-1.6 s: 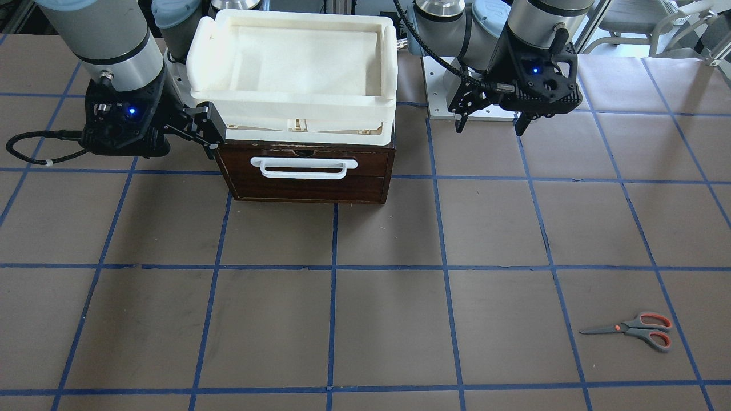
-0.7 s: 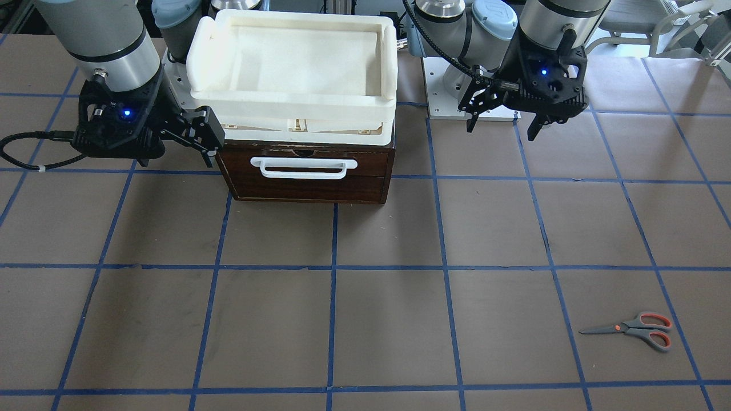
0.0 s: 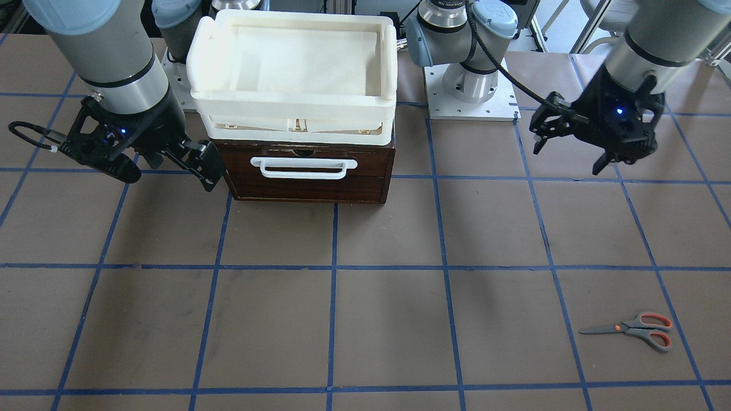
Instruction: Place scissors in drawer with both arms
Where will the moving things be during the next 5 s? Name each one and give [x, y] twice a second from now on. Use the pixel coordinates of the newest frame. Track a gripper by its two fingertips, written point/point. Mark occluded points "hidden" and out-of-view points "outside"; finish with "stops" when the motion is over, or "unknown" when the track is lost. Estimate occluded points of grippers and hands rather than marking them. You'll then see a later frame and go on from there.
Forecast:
robot's left gripper: [630, 204]/[585, 171] [653, 271]/[624, 229] [661, 313]/[646, 271] [653, 316]/[641, 276] [650, 329]/[638, 288] [651, 338]/[639, 296] [647, 347]/[637, 304] [638, 348]/[631, 306] [632, 348]/[626, 308] [628, 345]/[624, 313] [628, 340]/[626, 323]
robot's right gripper: [229, 200]/[195, 164] [275, 221]/[257, 178] [292, 228]/[284, 185] [298, 225]/[295, 181] [300, 219]/[301, 175] [303, 217]/[304, 174] [300, 211]/[301, 167] stops

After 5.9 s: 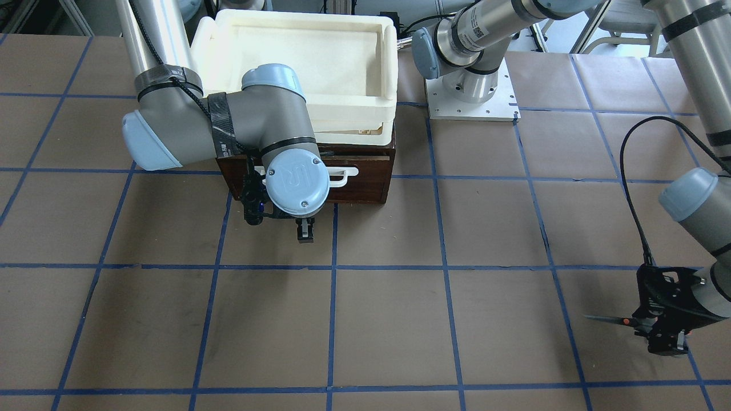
grey scissors with orange handles: [642, 324] [639, 312] [635, 299] [622, 281] [601, 259] [580, 236] [576, 232] stops
wooden drawer with white handle: [305, 158] [304, 162] [304, 167] [303, 171] [303, 175] [302, 180] [301, 184] [300, 188] [300, 192] [299, 195] [299, 198]
robot's left gripper: [635, 337]/[632, 319] [635, 325]/[632, 307] [626, 310]/[623, 291] [605, 287]/[604, 268] [575, 255]/[575, 236] [563, 244]/[563, 225] stops
robot's right gripper: [304, 220]/[303, 178] [308, 230]/[303, 188] [311, 241]/[305, 199] [314, 253]/[307, 209] [313, 258]/[305, 214] [310, 264]/[301, 220] [312, 274]/[303, 230] [313, 278]/[303, 233] [314, 286]/[304, 241] [310, 290]/[299, 245] [308, 292]/[297, 247]

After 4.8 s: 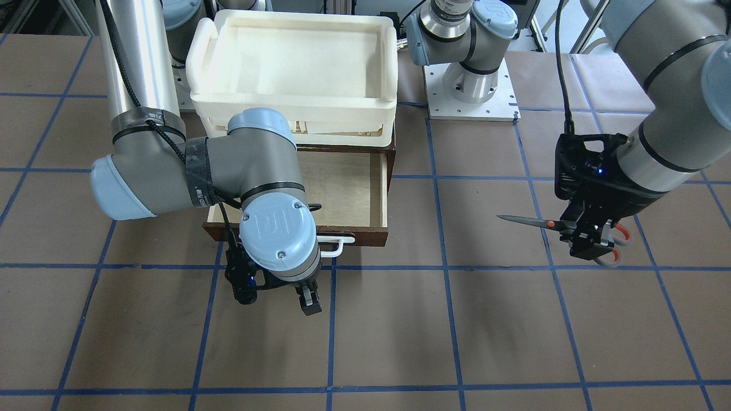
grey scissors with orange handles: [574, 232] [574, 232] [574, 231] [569, 227] [553, 219] [488, 196] [423, 174] [378, 165] [358, 174] [338, 182] [327, 187]
robot's left gripper: [561, 243]/[561, 224] [561, 243]/[561, 224] [561, 243]/[561, 224] [560, 242]/[560, 223] [540, 228]/[540, 209] [443, 184]/[445, 165] [379, 171]/[381, 153] [354, 183]/[355, 166] [332, 192]/[332, 175] [324, 193]/[324, 176] [319, 194]/[319, 177]
robot's right gripper: [308, 291]/[297, 246] [309, 295]/[298, 250] [303, 291]/[292, 245] [276, 264]/[256, 217] [219, 232]/[184, 191] [200, 202]/[144, 179] [219, 182]/[156, 178] [209, 168]/[144, 170] [183, 152]/[119, 153] stops

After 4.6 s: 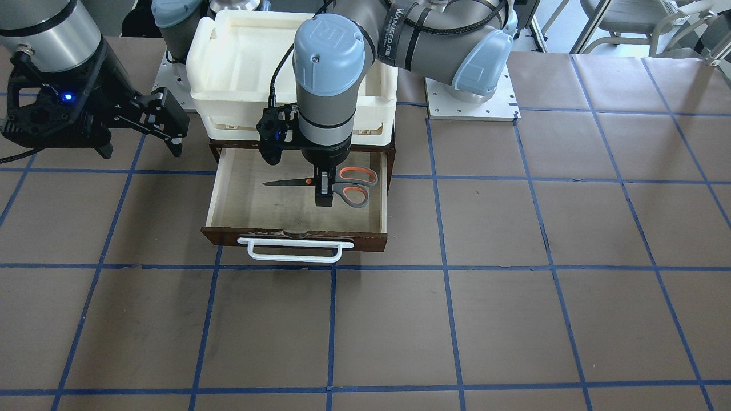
grey scissors with orange handles: [332, 185] [325, 188] [321, 192] [322, 196] [323, 199] [323, 203] stops
robot's left gripper: [323, 193]/[323, 177] [318, 194]/[318, 178] [313, 204]/[314, 187] [314, 207]/[314, 190] [316, 207]/[316, 191] [315, 211]/[316, 196] [315, 213]/[315, 197] [315, 218]/[315, 183] [323, 195]/[321, 152] [401, 169]/[380, 122] [517, 153]/[462, 126]

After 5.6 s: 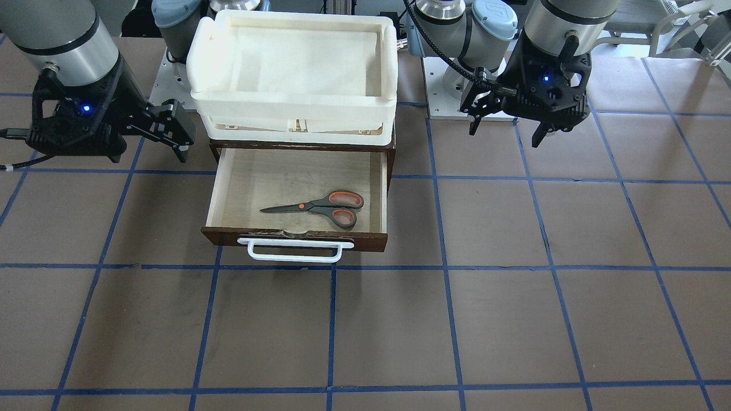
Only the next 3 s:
robot's left gripper: [525, 138]/[470, 132] [517, 124]/[464, 123] [518, 122]/[465, 121] [522, 127]/[467, 126] stops

